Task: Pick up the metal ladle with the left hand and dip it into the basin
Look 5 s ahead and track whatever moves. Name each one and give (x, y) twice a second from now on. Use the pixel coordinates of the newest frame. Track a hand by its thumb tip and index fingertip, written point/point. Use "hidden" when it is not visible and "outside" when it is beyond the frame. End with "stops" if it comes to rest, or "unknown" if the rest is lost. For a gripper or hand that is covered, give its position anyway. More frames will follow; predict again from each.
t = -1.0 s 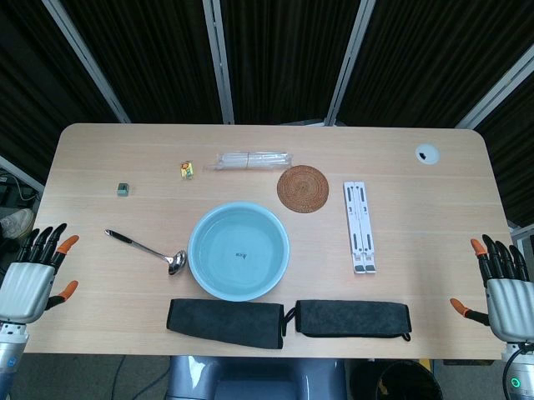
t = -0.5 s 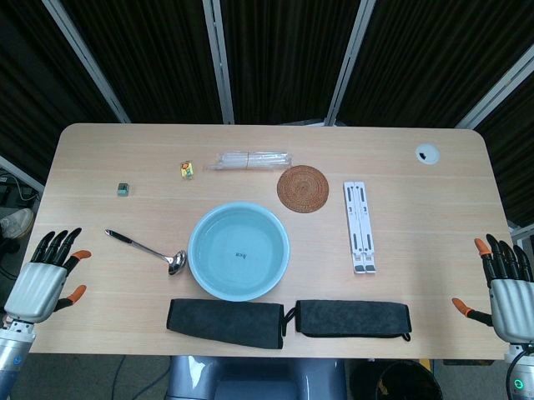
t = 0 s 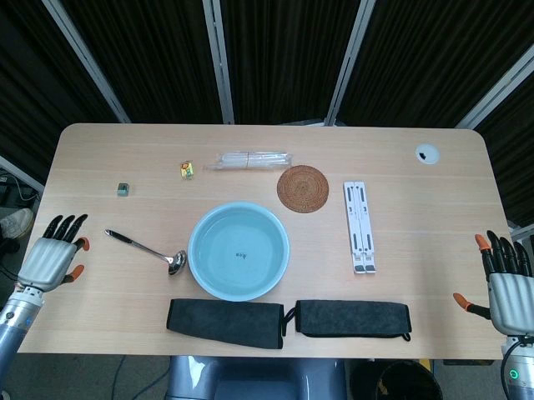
metal ladle with black handle: (150, 251) (150, 251) (150, 251) (150, 251) (150, 252) (149, 253) (148, 254) (150, 258) (151, 264) (150, 268) (149, 271)
left hand: (83, 266)/(87, 248) (99, 247)/(106, 229) (118, 247)/(124, 232) (126, 249)/(132, 237) (128, 249)/(132, 239) (127, 249)/(131, 241) (126, 250)/(129, 243) (126, 253)/(128, 246) (125, 258)/(127, 251) (122, 264)/(125, 255) (120, 268)/(123, 259)

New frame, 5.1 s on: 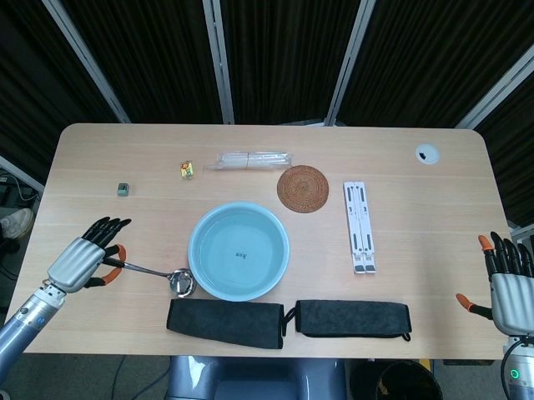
metal ladle with black handle: (149, 272) (155, 286) (165, 298) (163, 284) (161, 262) (167, 239) (185, 238) (202, 239) (214, 245) (218, 246) (214, 237)
left hand: (120, 268)/(123, 259) (126, 281)/(129, 273) (136, 292)/(140, 283) (130, 279)/(134, 270) (129, 259)/(132, 251) (133, 239)/(135, 230) (156, 238)/(157, 229) (173, 237)/(175, 229) (185, 242)/(188, 233) (188, 243)/(190, 235) (182, 236)/(184, 227)

